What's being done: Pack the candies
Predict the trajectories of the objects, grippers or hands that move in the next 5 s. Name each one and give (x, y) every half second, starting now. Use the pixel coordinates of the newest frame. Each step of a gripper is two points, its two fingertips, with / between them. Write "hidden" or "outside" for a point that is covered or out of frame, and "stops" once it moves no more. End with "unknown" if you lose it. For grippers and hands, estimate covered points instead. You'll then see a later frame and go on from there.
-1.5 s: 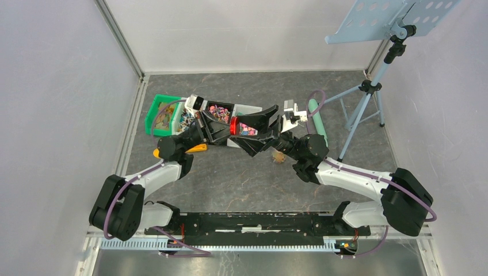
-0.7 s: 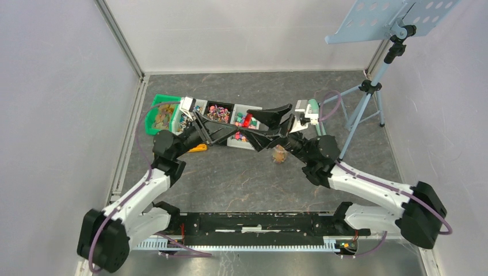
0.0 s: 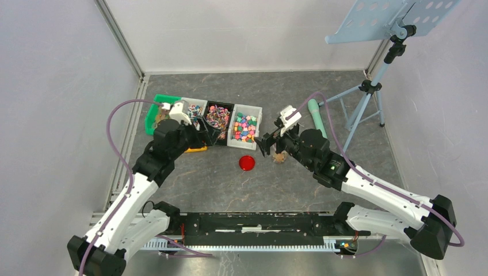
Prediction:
red jar lid: (247, 162) (247, 162) (247, 162) (247, 164) (250, 163) (258, 150) (265, 138) stops
robot's left gripper: (204, 132)/(220, 130) (233, 157)/(239, 158) (236, 161)/(240, 161) (239, 163)/(243, 163) (241, 164)/(241, 164) (253, 147)/(253, 147) (266, 133)/(266, 133) (267, 138)/(267, 138) (267, 140)/(267, 140) (267, 143)/(267, 143) (266, 144)/(267, 142)
robot's right gripper: (255, 136)/(274, 122) (267, 149)/(285, 136) (273, 147)/(292, 134) (275, 149)/(295, 136) (271, 151)/(290, 138) (261, 160)/(275, 139) (265, 160)/(279, 135) (262, 150)/(274, 128) (261, 152)/(271, 131) (261, 153)/(271, 134) (261, 150)/(270, 131)

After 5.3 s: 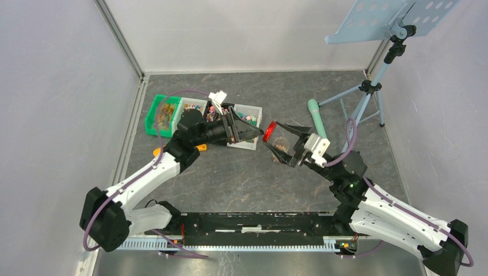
red jar lid: (269, 131) (275, 122) (274, 123) hidden (280, 141) (281, 142) stops
robot's left gripper: (257, 133)/(263, 131) (216, 121)/(233, 127) (199, 137)/(218, 148) (196, 135)/(216, 147) (197, 135)/(216, 147) (197, 135)/(216, 147) (196, 135)/(215, 148) (195, 135)/(214, 147) (194, 135)/(214, 147) (193, 133)/(213, 143) (227, 136)/(238, 140)
robot's right gripper: (264, 140)/(275, 122) (267, 127)/(281, 114) (270, 127)/(283, 116) (274, 135)/(285, 125) (275, 146)/(285, 136) (276, 146)/(286, 135) (276, 146)/(286, 135) (277, 146)/(287, 136) (280, 148)/(290, 137) (276, 146)/(291, 131) (278, 140)/(295, 128)

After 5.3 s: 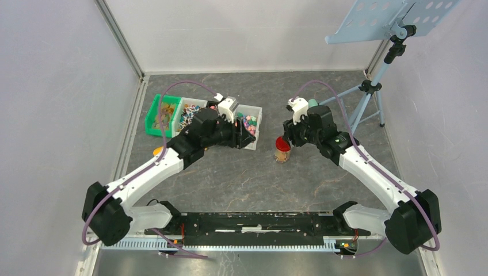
robot's left gripper: (246, 134)/(255, 138) (272, 139)/(278, 142) (277, 143)/(280, 144) (270, 138)/(283, 143) (276, 126)/(292, 134) (278, 138)/(293, 148) (279, 141)/(293, 151) (277, 141)/(290, 151) (276, 141)/(287, 150) (274, 142)/(286, 152) (269, 141)/(286, 153)
robot's right gripper: (283, 138)/(292, 132) (287, 142)/(291, 140) (286, 143)/(291, 140) (284, 147)/(299, 133) (286, 161)/(300, 145) (284, 158)/(298, 142) (282, 152)/(295, 137) (280, 161)/(293, 143) (277, 161)/(290, 144) (275, 157)/(287, 142) (275, 159)/(284, 146)

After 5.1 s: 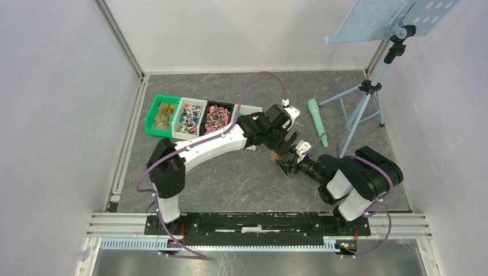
red jar lid: (279, 146) (274, 149) (274, 149) (275, 149) (272, 150) (267, 153) (261, 160) (261, 161) (262, 164) (264, 155) (267, 146)
clear candy jar: (276, 154) (273, 156) (273, 156) (273, 156) (271, 156) (265, 159) (259, 166) (260, 167) (261, 169) (261, 161) (261, 153)
robot's left gripper: (270, 138)/(287, 151) (268, 140)/(284, 152) (265, 137)/(279, 148) (267, 140)/(280, 151) (266, 138)/(280, 151) (257, 132)/(272, 143) (250, 152)/(261, 165) (255, 150)/(263, 166) (254, 155)/(257, 174) (256, 143)/(262, 165) (260, 137)/(272, 157)
robot's right gripper: (275, 160)/(283, 148) (273, 171)/(281, 158) (271, 167)/(282, 152) (268, 161)/(279, 147) (267, 160)/(276, 148) (258, 169)/(264, 155) (255, 173)/(259, 160) (254, 175)/(259, 161) (256, 179)/(260, 164) (256, 173)/(261, 157) (254, 159)/(261, 145)

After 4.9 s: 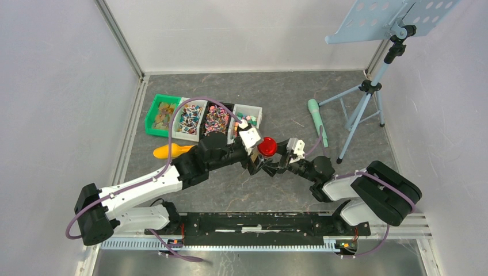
red jar lid: (267, 146) (265, 143) (264, 144) (262, 149) (261, 158) (262, 167) (261, 165) (258, 148) (257, 142) stops
clear candy jar: (262, 153) (260, 150) (260, 151) (259, 155) (260, 163) (261, 171) (260, 169) (257, 155) (258, 151) stops
robot's left gripper: (261, 138)/(272, 158) (257, 131)/(271, 151) (260, 135)/(272, 155) (261, 140)/(268, 156) (264, 153)/(263, 171) (267, 164)/(261, 180) (259, 155)/(255, 179) (238, 137)/(251, 153) (242, 132)/(262, 142) (245, 134)/(265, 142) (249, 138)/(263, 144)
robot's right gripper: (254, 160)/(261, 146) (252, 157)/(258, 143) (251, 159)/(257, 144) (252, 163)/(257, 147) (254, 175)/(256, 158) (259, 185)/(256, 167) (256, 177)/(256, 160) (254, 163)/(258, 147) (252, 158)/(259, 144) stops

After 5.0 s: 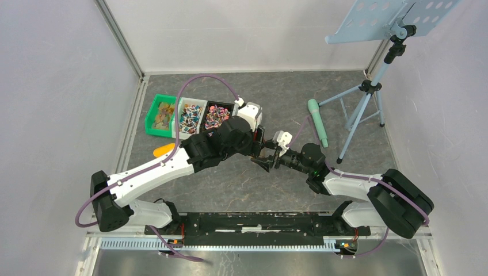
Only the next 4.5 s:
red jar lid: (255, 140) (254, 147) (254, 156) (253, 165) (247, 159) (249, 158) (248, 160) stops
clear candy jar: (257, 149) (255, 155) (253, 162) (251, 169) (246, 165) (249, 166) stops
robot's left gripper: (249, 138)/(263, 144) (254, 150)/(261, 164) (262, 160)/(260, 177) (256, 157)/(254, 173) (245, 152)/(248, 167) (246, 153)/(252, 166) (245, 156)/(252, 168) (239, 127)/(254, 145) (198, 106)/(222, 116) (191, 120)/(214, 128)
robot's right gripper: (251, 158)/(258, 144) (253, 170)/(256, 154) (258, 181)/(256, 164) (257, 180)/(255, 159) (260, 171)/(263, 147) (271, 152)/(286, 134) (275, 146)/(293, 132) (286, 132)/(308, 122) (294, 131)/(317, 122) (301, 128)/(325, 121)

